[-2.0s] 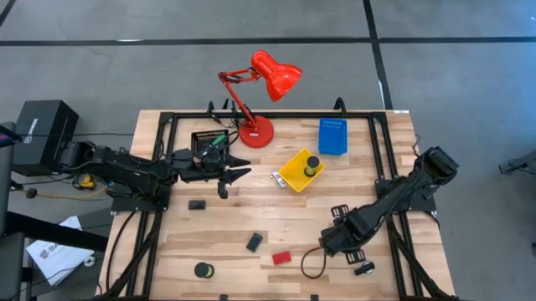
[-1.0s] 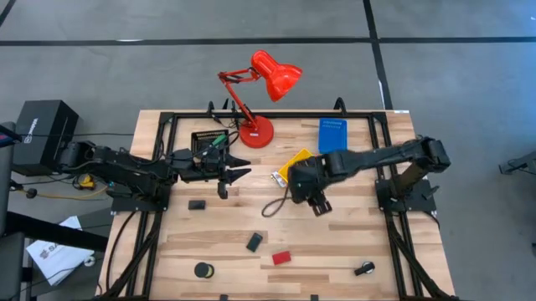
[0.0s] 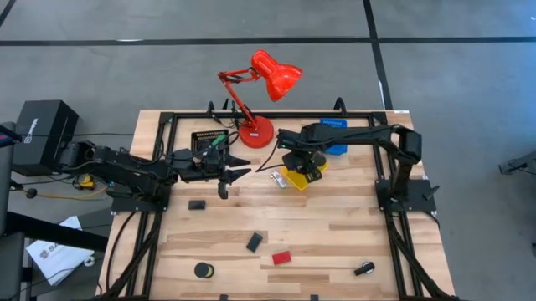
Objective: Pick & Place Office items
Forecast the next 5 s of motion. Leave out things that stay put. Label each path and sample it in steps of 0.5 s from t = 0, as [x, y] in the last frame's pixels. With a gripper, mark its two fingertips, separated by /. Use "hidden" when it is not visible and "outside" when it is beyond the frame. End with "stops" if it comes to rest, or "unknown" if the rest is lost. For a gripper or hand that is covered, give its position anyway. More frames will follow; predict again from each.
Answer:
robot's right gripper: [302, 170]/[298, 161] [302, 172]/[298, 161] [302, 170]/[298, 158] [318, 182]/[317, 168] [339, 226]/[340, 212] [346, 244]/[344, 229] [317, 241]/[314, 228] [297, 255]/[295, 244] [282, 260]/[279, 251] [281, 262]/[278, 252] [283, 268]/[278, 254]

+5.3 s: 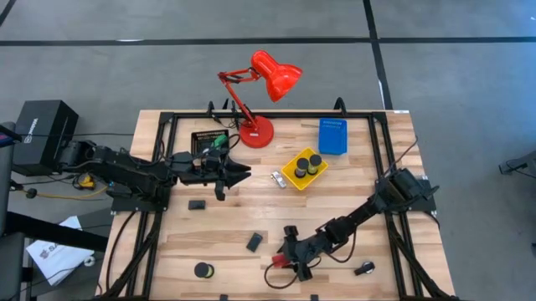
red eraser: [281, 259] [281, 259] [290, 246] [323, 193] [339, 152] [334, 141] [334, 138] stops
robot's right gripper: [282, 266]/[279, 252] [282, 264]/[279, 253] [290, 251]/[287, 242] [323, 197]/[322, 187] [337, 156]/[340, 147] [333, 135]/[335, 130] [333, 133]/[335, 129] [334, 130]/[337, 125] [330, 139]/[333, 135] [318, 166]/[320, 161] [302, 184]/[303, 178]

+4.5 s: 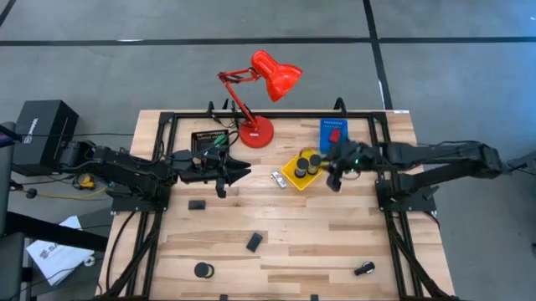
robot's right gripper: [318, 166]/[320, 161] [302, 184]/[303, 178] [288, 184]/[289, 178] [272, 205]/[269, 197] [263, 237]/[255, 225] [258, 248]/[250, 237] [256, 249]/[249, 237] [254, 246]/[250, 237] [259, 242]/[256, 234] [279, 213]/[277, 204] [320, 166]/[322, 156]

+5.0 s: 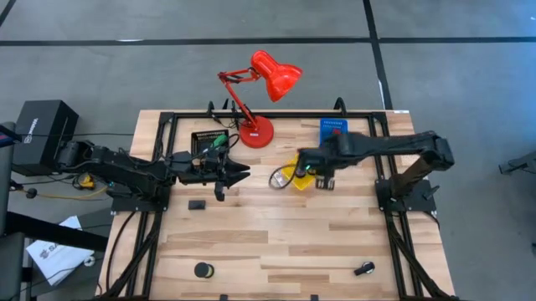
robot's right gripper: [320, 166]/[322, 156] [333, 135]/[336, 128] [333, 146]/[336, 140] [334, 151]/[337, 143] [330, 140]/[334, 131] [329, 131]/[335, 125] [326, 133]/[332, 129] [328, 136]/[334, 131] [335, 139]/[338, 132] [338, 140]/[341, 133] [337, 131]/[342, 124]

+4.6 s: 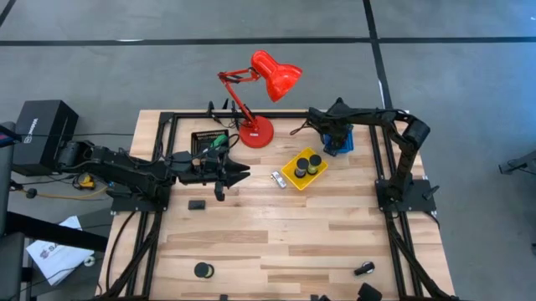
robot's left gripper: [250, 168]/[250, 174] [250, 169]/[250, 174] [250, 169]/[250, 174] [250, 169]/[250, 174] [251, 171]/[251, 176] [273, 175]/[273, 181] [278, 174]/[279, 181] [278, 175]/[280, 188] [274, 176]/[276, 185] [275, 177]/[276, 180] [273, 173]/[274, 174]
robot's right gripper: [341, 141]/[345, 134] [334, 126]/[340, 120] [318, 157]/[323, 149] [312, 173]/[315, 164] [309, 176]/[311, 167] [321, 212]/[320, 203] stops

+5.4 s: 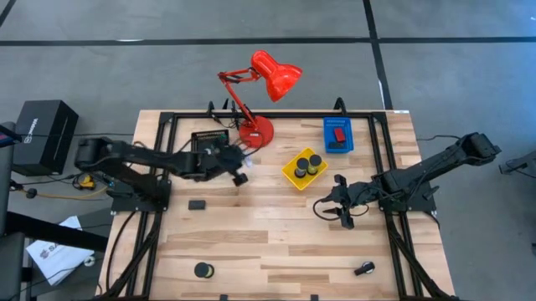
white correction tape: [245, 160] [221, 145] [209, 147] [207, 147] [210, 147] [214, 147] [217, 148] [218, 149] hidden hidden [218, 150]
robot's left gripper: [244, 153]/[245, 154] [215, 140]/[216, 140] [196, 140]/[198, 141] [195, 144]/[198, 144] [197, 146]/[203, 147] [203, 146]/[211, 148] [212, 143]/[219, 145] [212, 144]/[220, 147] [235, 148]/[239, 151] [243, 158]/[245, 161] [235, 196]/[232, 203]
robot's right gripper: [323, 211]/[321, 202] [323, 211]/[321, 202] [323, 211]/[321, 202] [323, 211]/[321, 202] [323, 211]/[321, 202] [323, 211]/[321, 202] [323, 211]/[321, 202] [323, 211]/[321, 202] [316, 191]/[317, 182] stops

